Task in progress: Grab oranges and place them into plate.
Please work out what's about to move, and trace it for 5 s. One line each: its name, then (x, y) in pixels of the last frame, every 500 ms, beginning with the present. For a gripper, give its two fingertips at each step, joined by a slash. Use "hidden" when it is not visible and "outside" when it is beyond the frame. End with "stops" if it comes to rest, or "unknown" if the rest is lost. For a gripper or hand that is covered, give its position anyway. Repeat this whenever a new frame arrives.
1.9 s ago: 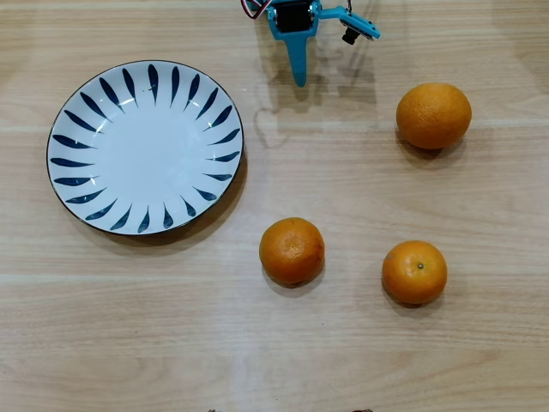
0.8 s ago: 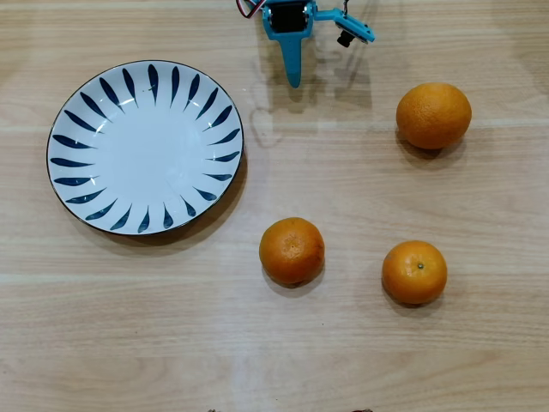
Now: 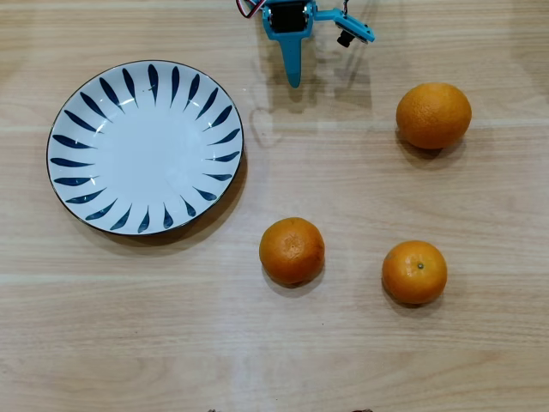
gripper: (293, 89)/(293, 89) (302, 49)/(302, 49) (355, 41)/(355, 41) (414, 49)/(414, 49) (450, 34)/(450, 34) (469, 33)/(468, 34) (467, 43)/(436, 66) (474, 15)/(385, 86) (502, 46)/(410, 108) (479, 92)/(393, 133) (468, 112)/(384, 146)

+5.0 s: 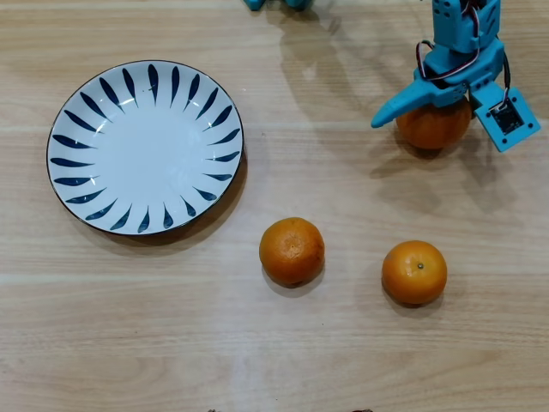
large orange: (434, 116) (434, 116) (424, 114) (375, 96) (275, 79) (163, 62) (128, 76) (133, 76) (110, 148) stops
gripper: (468, 112)/(384, 146) (465, 122)/(415, 142) (466, 121)/(421, 139) (417, 99)/(375, 124) (281, 83)/(231, 93) (176, 77)/(121, 72) (151, 102)/(98, 96) (160, 98)/(98, 92) (173, 104)/(117, 98) (233, 98)/(220, 98) (313, 142)/(308, 143)

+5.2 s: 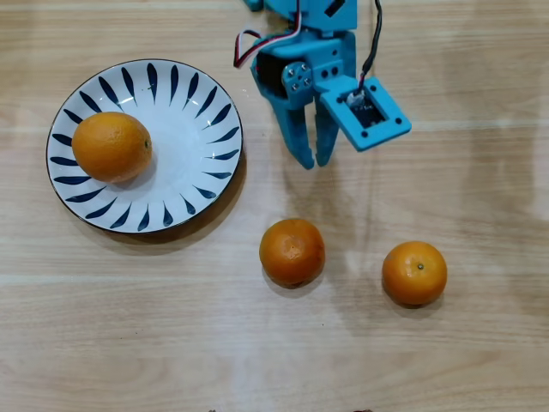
small dark orange: (292, 251) (292, 251) (292, 251) (292, 251) (292, 251) (292, 251) (291, 251) (291, 249) (276, 224) (249, 184) (222, 144)
gripper: (319, 169)/(315, 170) (319, 202)/(315, 204) (340, 196)/(284, 207) (340, 209)/(285, 220) (333, 231)/(281, 240) (331, 248)/(279, 257) (320, 253)/(268, 260) (315, 259)/(280, 264) (315, 232)/(279, 237) (275, 148)/(235, 151) (232, 110)/(196, 109)

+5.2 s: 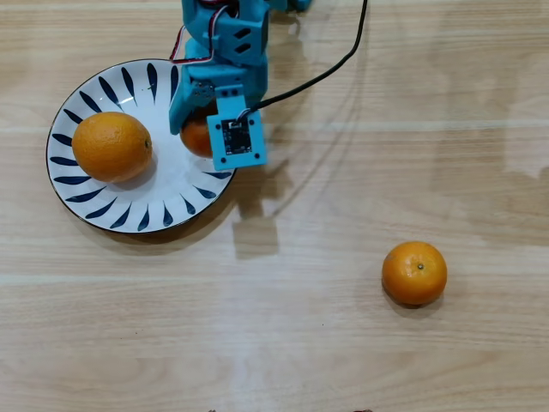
large orange: (112, 147) (99, 132) (112, 103) (106, 108) stops
small dark orange: (211, 128) (191, 106) stops
small orange with green stem: (414, 272) (414, 272) (414, 272) (414, 272) (414, 272) (414, 272) (414, 273) (414, 269) (291, 197) (163, 143) (126, 186)
gripper: (237, 131)/(195, 131) (255, 138)/(205, 141) (390, 159)/(338, 172) (461, 219)/(411, 236) (450, 245)/(403, 262) (437, 269)/(391, 285) (437, 275)/(397, 290) (440, 272)/(404, 285) (344, 206)/(304, 215) (178, 151)/(139, 149) (154, 141)/(99, 135)

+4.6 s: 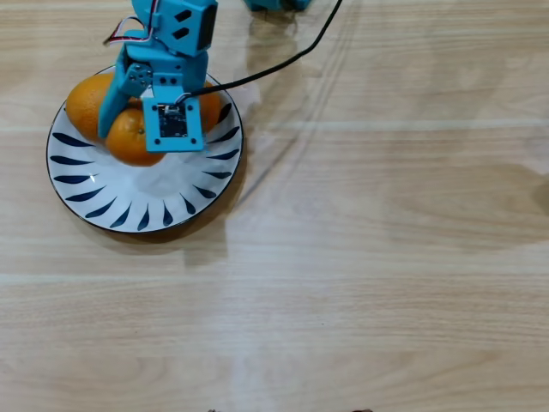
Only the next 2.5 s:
small orange with green stem: (137, 135) (124, 199) (120, 181) (118, 170) stops
gripper: (163, 145)/(123, 142) (155, 141)/(100, 136) (163, 135)/(141, 133) (267, 83)/(267, 83) (296, 86)/(296, 86) (296, 89)/(296, 89)

